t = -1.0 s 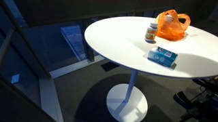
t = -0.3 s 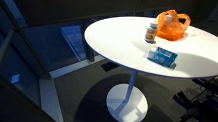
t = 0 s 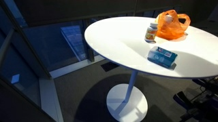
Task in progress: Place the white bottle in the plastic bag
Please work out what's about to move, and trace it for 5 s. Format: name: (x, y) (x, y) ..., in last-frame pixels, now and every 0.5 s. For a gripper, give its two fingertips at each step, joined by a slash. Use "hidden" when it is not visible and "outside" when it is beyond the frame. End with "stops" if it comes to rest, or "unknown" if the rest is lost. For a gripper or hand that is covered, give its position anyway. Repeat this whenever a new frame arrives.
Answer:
white bottle with orange label: (151, 32) (151, 32) (151, 32) (151, 32) (151, 32) (151, 32) (156, 25) (162, 17) (167, 10) (174, 2) (181, 0)
black robot gripper: outside outside (172, 11)/(185, 7) (150, 17)/(163, 14) (142, 22)/(155, 19) (146, 24)/(158, 21) (152, 17)/(163, 15) (159, 9)/(168, 8) (165, 3)/(173, 2) outside outside

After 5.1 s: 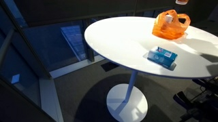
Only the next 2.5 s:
white bottle with orange label: (183, 0) (190, 5) (188, 13) (184, 20) (179, 23) (174, 26)
black robot gripper: outside outside (186, 7)/(194, 6) (182, 14)/(189, 12) (179, 15)/(187, 15) (176, 17)/(184, 17)

